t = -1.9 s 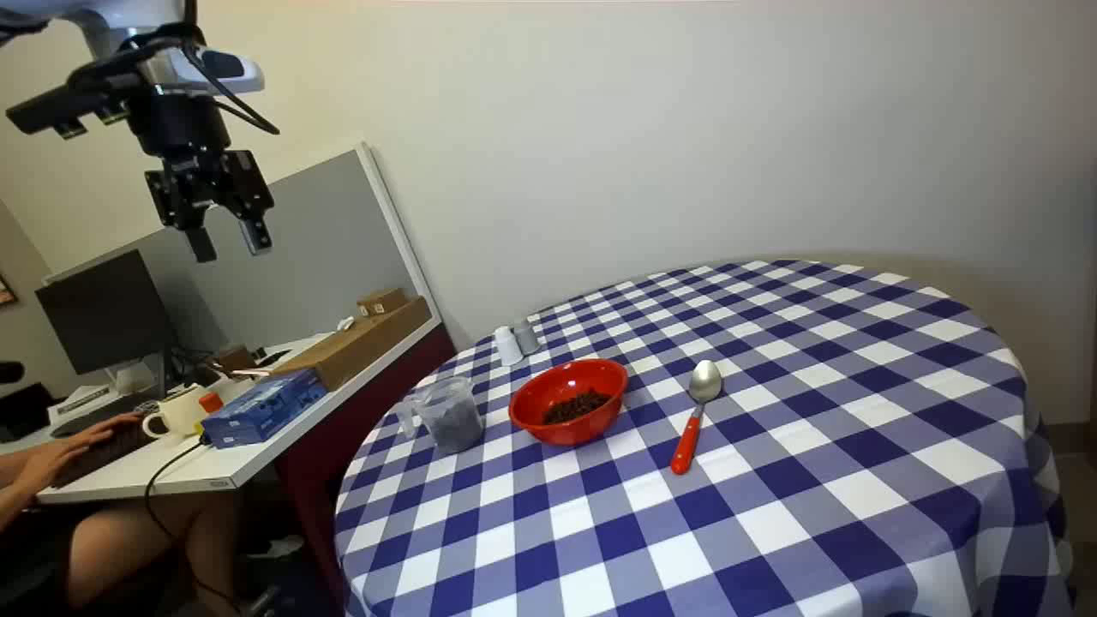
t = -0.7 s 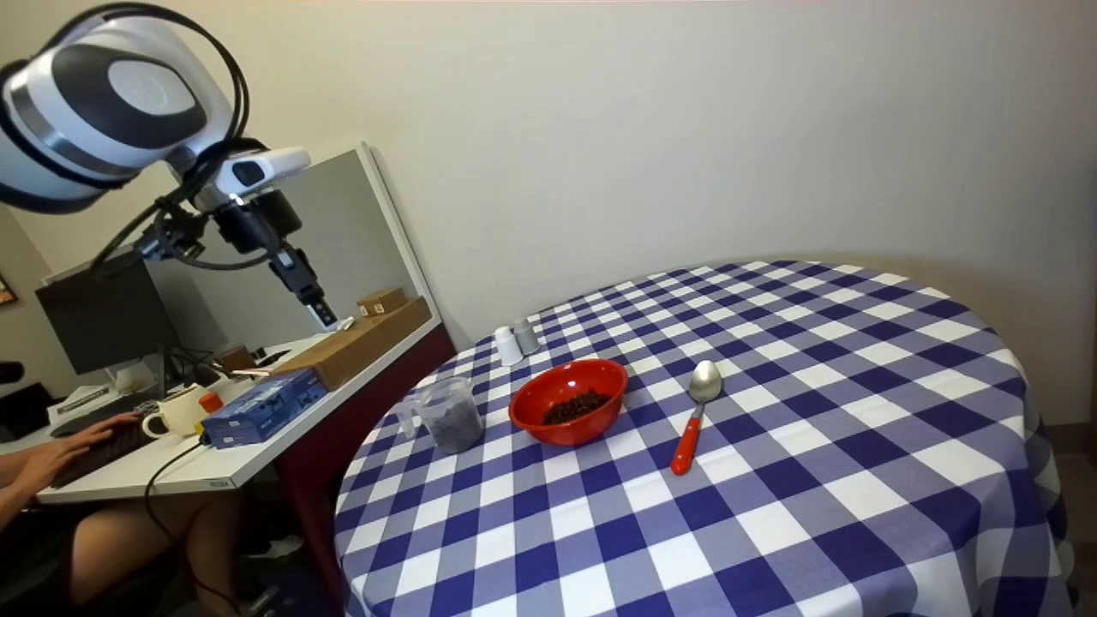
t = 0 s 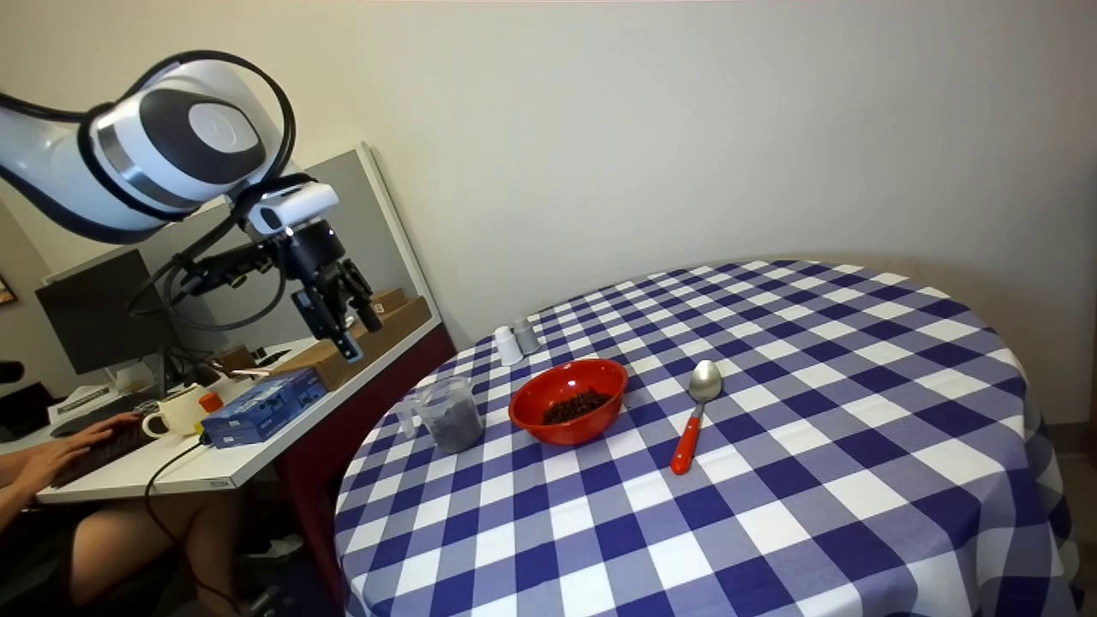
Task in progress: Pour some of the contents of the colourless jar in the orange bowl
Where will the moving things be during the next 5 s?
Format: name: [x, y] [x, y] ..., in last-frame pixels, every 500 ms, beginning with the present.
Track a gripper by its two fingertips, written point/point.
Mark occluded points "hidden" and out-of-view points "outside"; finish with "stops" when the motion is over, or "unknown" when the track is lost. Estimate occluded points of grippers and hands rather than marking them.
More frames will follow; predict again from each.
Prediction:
clear plastic jar with handle: [447, 415] [447, 415] [447, 415] [447, 415] [447, 415] [447, 404] [446, 394] [439, 348] [432, 297] [470, 249] [504, 201]
gripper: [358, 357]/[377, 330] [376, 375]/[398, 340] [385, 401]/[410, 364] [403, 412]/[427, 376] [411, 416]/[422, 397] [405, 415]/[412, 405] [405, 405]/[407, 397] [415, 352]/[411, 349] [398, 309]/[388, 310] [435, 259]/[416, 265] [507, 175]/[482, 187]

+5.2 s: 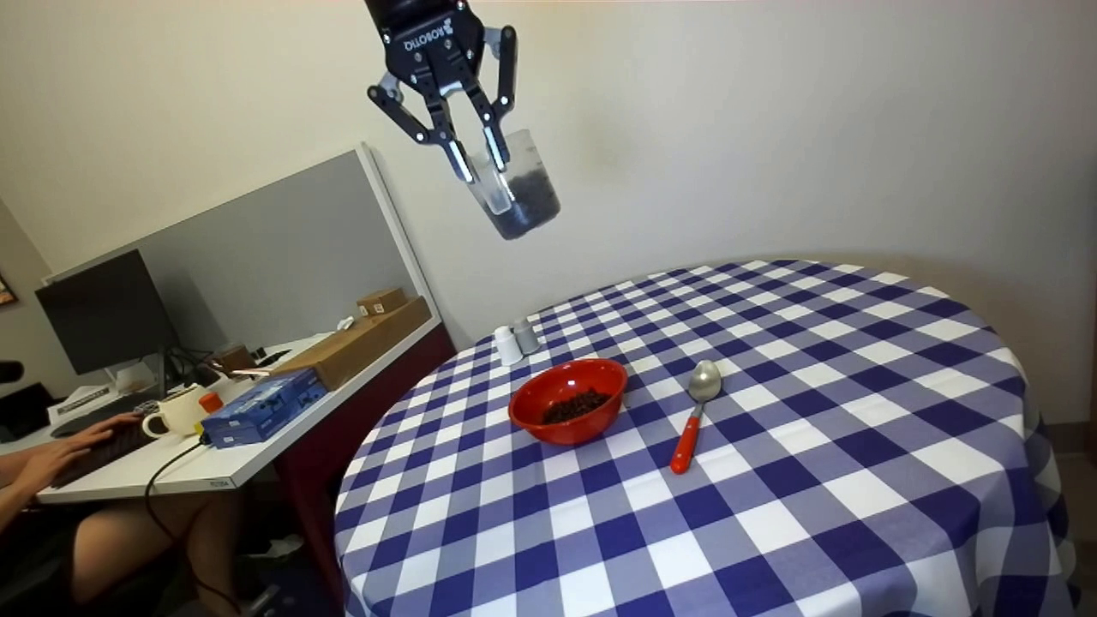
clear plastic jar with handle: [513, 185] [495, 205] [462, 247] [469, 269] [495, 277] [517, 286] [545, 290] [559, 292] [561, 295] [566, 292] [572, 287]
gripper: [505, 174]/[480, 184] [494, 195]/[468, 203] [469, 228]/[441, 235] [481, 248]/[453, 252] [507, 230]/[482, 235] [523, 239]/[500, 246] [549, 240]/[527, 247] [553, 243]/[534, 251] [549, 247]/[532, 255] [554, 246]/[538, 254] [559, 241]/[543, 249]

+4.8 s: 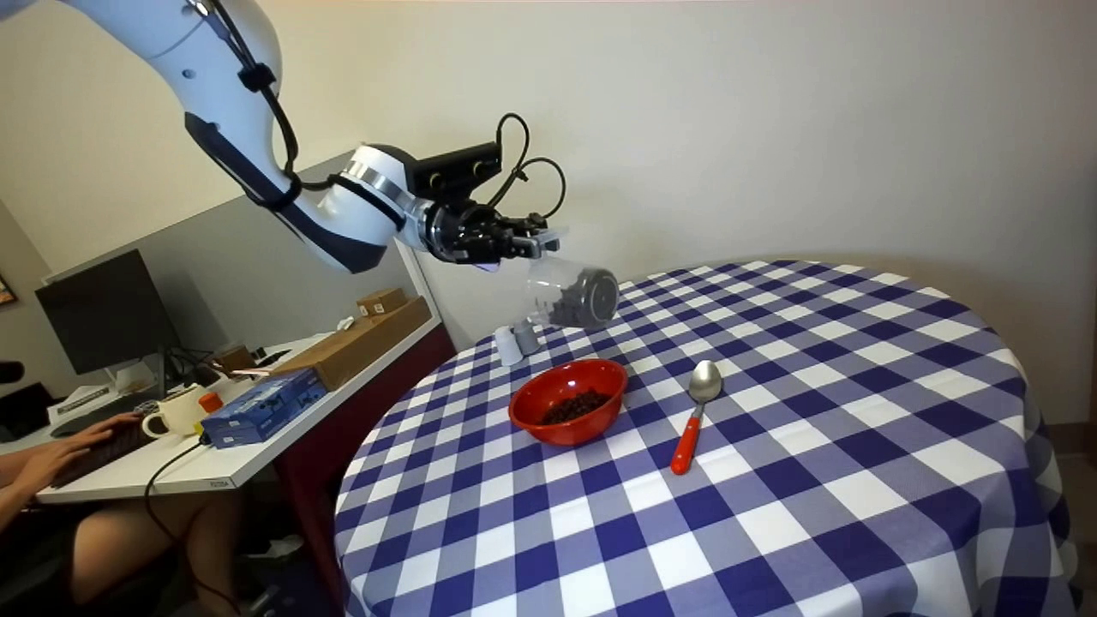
clear plastic jar with handle: [571, 290] [574, 284] [574, 279] [571, 288] [567, 297] [534, 279] [500, 261] [468, 251] [441, 274] [431, 310] [445, 360]
gripper: [558, 241]/[541, 249] [560, 235]/[544, 243] [557, 230]/[541, 238] [552, 240]/[536, 249] [553, 249]/[535, 259] [552, 266]/[532, 276] [513, 244]/[493, 253] [460, 226]/[441, 235] [426, 275]/[408, 280] [424, 303]/[407, 308] [436, 359]/[418, 364]

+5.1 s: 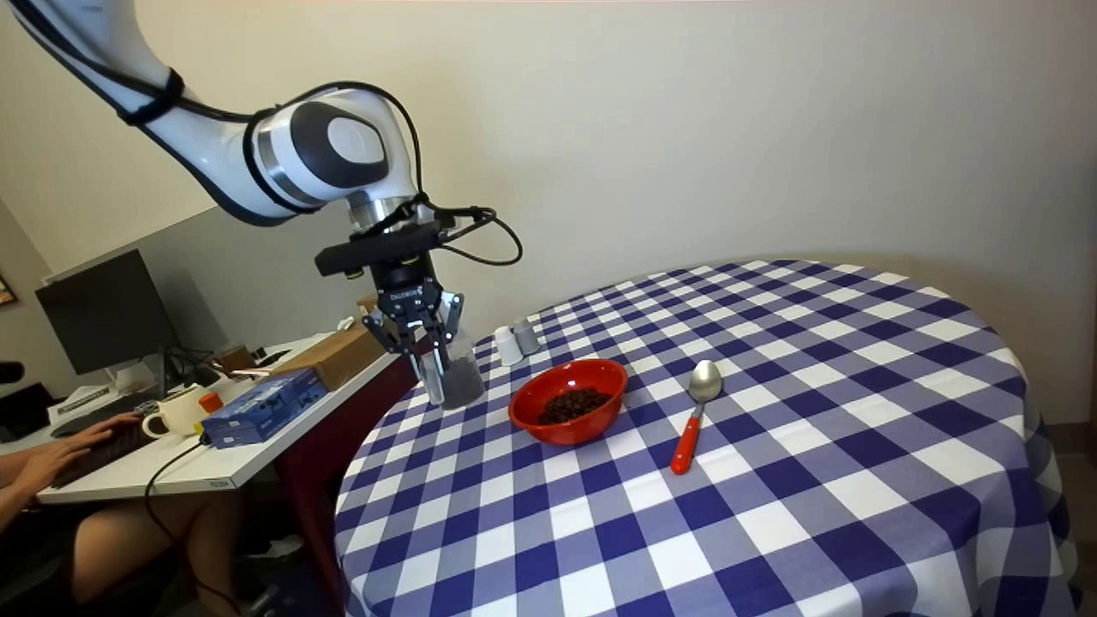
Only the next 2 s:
clear plastic jar with handle: [451, 374] [459, 406] stops
gripper: [443, 374]/[425, 379] [457, 413]/[439, 418] [457, 405]/[413, 417] [464, 344]/[396, 358] [455, 267]/[378, 288]

